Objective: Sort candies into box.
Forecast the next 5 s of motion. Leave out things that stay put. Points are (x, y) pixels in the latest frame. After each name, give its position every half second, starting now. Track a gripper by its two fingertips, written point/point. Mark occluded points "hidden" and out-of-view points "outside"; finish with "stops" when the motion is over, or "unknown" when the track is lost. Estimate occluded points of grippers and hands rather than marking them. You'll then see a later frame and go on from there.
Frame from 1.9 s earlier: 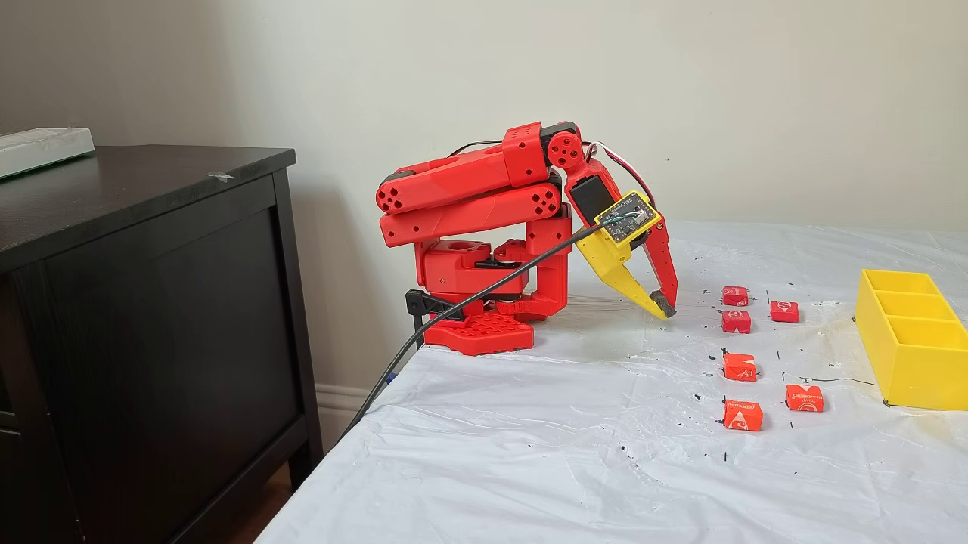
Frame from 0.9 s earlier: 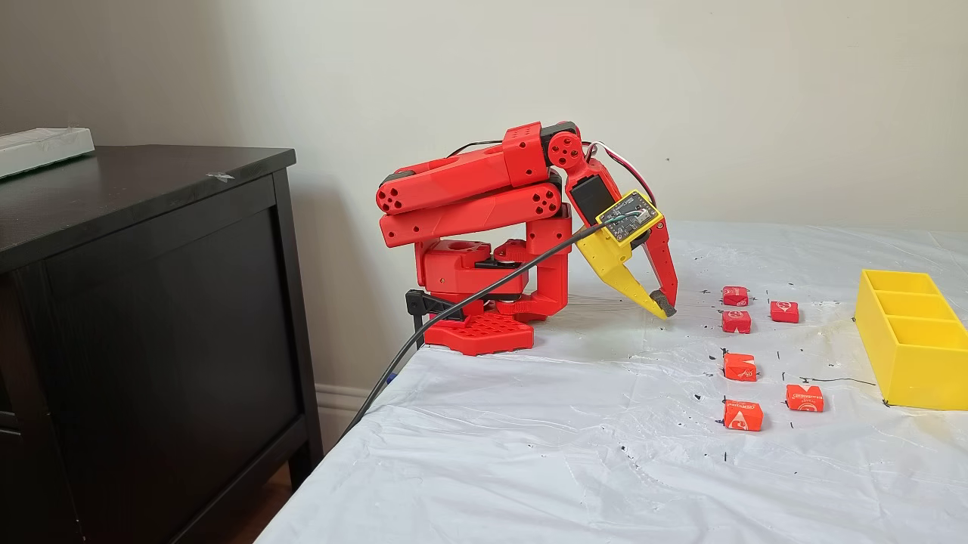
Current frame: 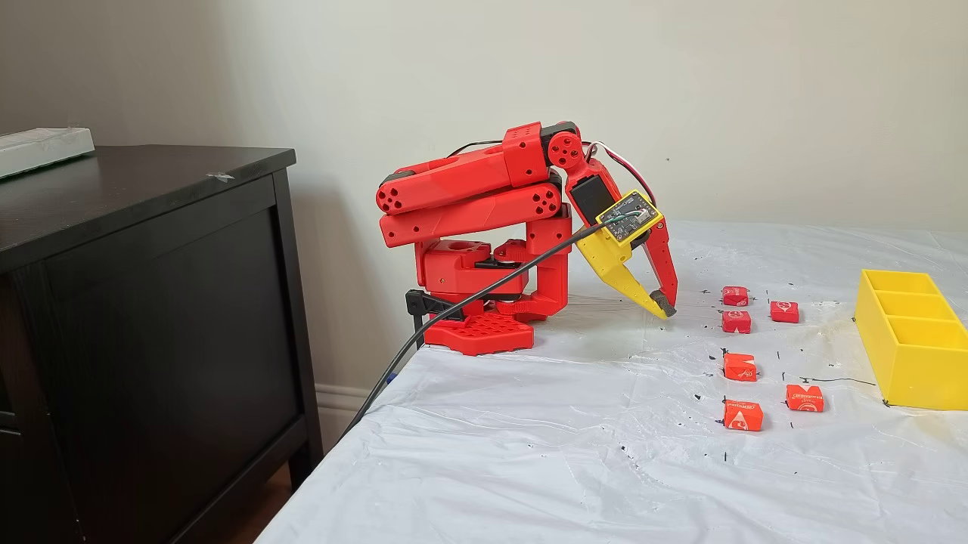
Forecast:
yellow and red gripper: (665, 319)/(673, 314) (653, 308)/(662, 301) (661, 286)/(670, 278) (683, 210)/(692, 202) (700, 191)/(709, 185) (718, 219)/(733, 217) (722, 246)/(760, 249) (713, 266)/(780, 265) (710, 283)/(776, 281) (706, 299)/(771, 298) (709, 304)/(762, 304)

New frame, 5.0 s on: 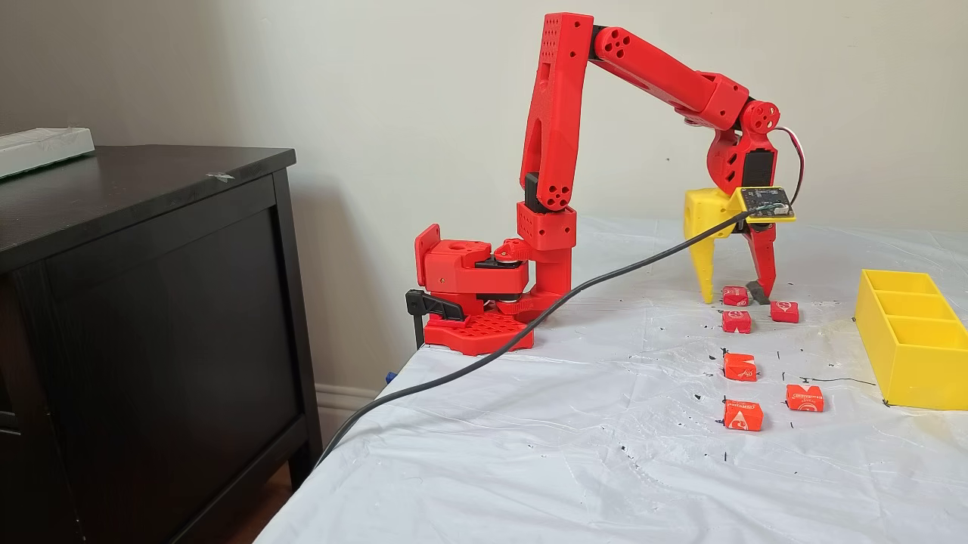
red wrapped candy: (735, 296) (721, 295) (802, 258) (882, 222) (891, 249) hidden hidden hidden hidden hidden hidden
yellow and red gripper: (709, 304)/(762, 304) (705, 301)/(737, 304) (787, 268)/(821, 264) (870, 236)/(904, 225) (878, 261)/(914, 252) (872, 269)/(941, 245) (853, 271)/(906, 258) (798, 261)/(816, 257) (777, 274)/(800, 271) (768, 294)/(805, 292) (758, 313)/(810, 312)

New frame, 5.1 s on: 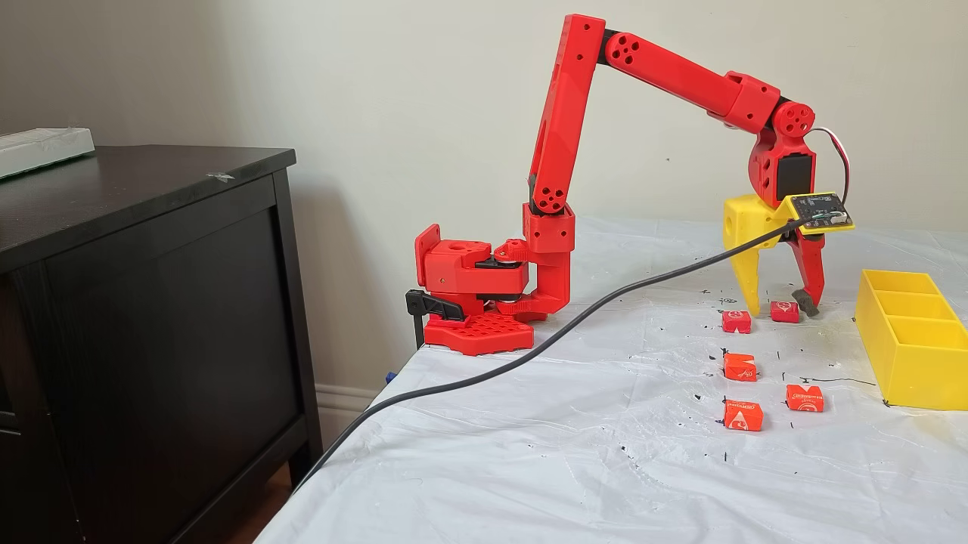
red wrapped candy: (783, 311) (804, 285) (825, 259) (875, 261) (910, 267) hidden hidden hidden hidden hidden hidden
yellow and red gripper: (756, 317)/(811, 316) (781, 293)/(827, 290) (806, 268)/(844, 264) (856, 271)/(895, 264) (892, 277)/(933, 270) (896, 272)/(961, 245) (858, 269)/(901, 260) (752, 267)/(768, 264) (711, 287)/(768, 283) (718, 298)/(786, 293) (709, 319)/(776, 319)

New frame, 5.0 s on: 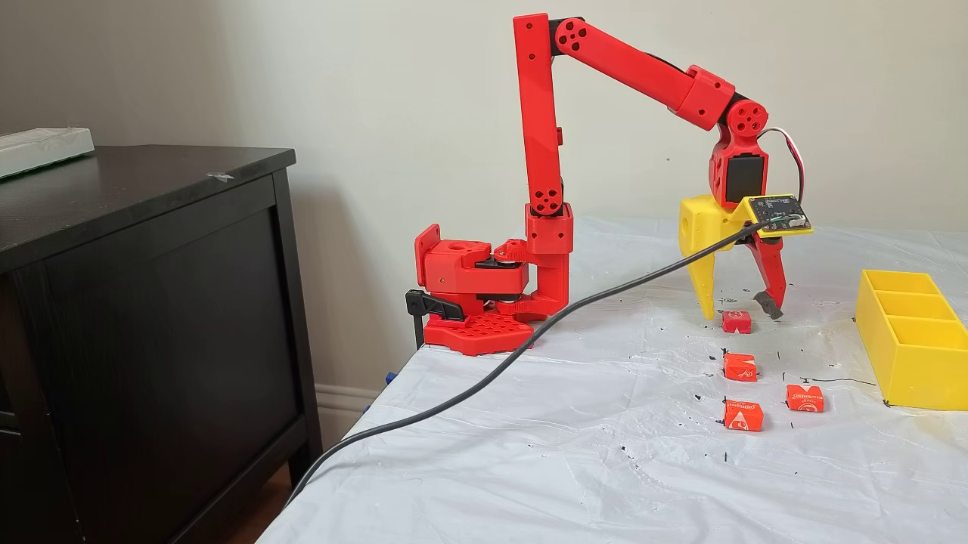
red wrapped candy: (737, 322) (737, 322) (770, 298) (858, 254) (910, 272) (927, 284) hidden hidden hidden hidden hidden
yellow and red gripper: (709, 319)/(776, 319) (712, 328)/(762, 329) (752, 306)/(786, 304) (839, 267)/(881, 258) (892, 286)/(935, 276) (909, 294)/(955, 281) (907, 293)/(965, 252) (866, 293)/(893, 292) (774, 316)/(790, 315) (718, 333)/(745, 333) (718, 343)/(786, 343)

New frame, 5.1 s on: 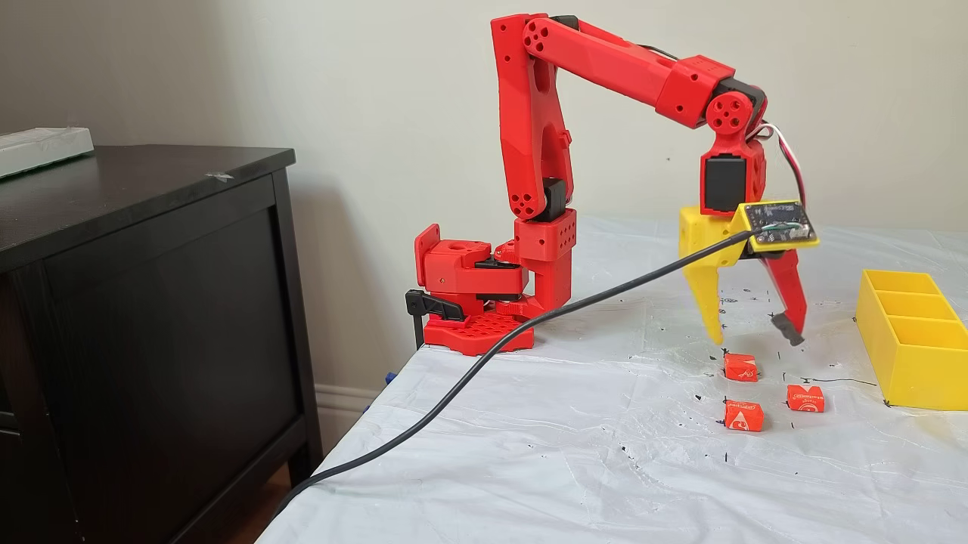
orange wrapped candy: (740, 367) (740, 367) (738, 367) (745, 340) (779, 290) (831, 268) (883, 246) hidden hidden hidden hidden
yellow and red gripper: (718, 345)/(794, 345) (711, 369)/(786, 370) (713, 373)/(771, 376) (725, 347)/(763, 347) (760, 299)/(797, 294) (814, 278)/(851, 269) (868, 258)/(904, 244) (881, 255)/(926, 234) (884, 256)/(940, 229) (873, 259)/(921, 236) (839, 266)/(852, 261)

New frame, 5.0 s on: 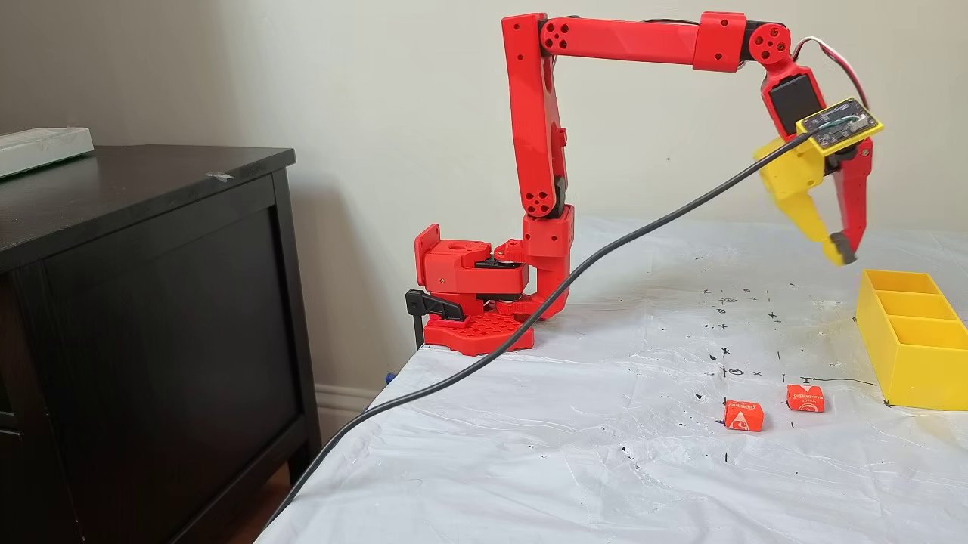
orange wrapped candy: (805, 397) (805, 397) (805, 397) (805, 397) (805, 397) (805, 397) (805, 397) (813, 370) (829, 302) (873, 260) (911, 267)
yellow and red gripper: (839, 266)/(852, 261) (803, 289)/(815, 284) (779, 335)/(831, 335) (764, 369)/(842, 374) (765, 382)/(847, 388) (775, 391)/(855, 395) (782, 399)/(850, 403) (791, 377)/(844, 379) (809, 311)/(852, 308) (855, 271)/(895, 261) (892, 277)/(933, 266)

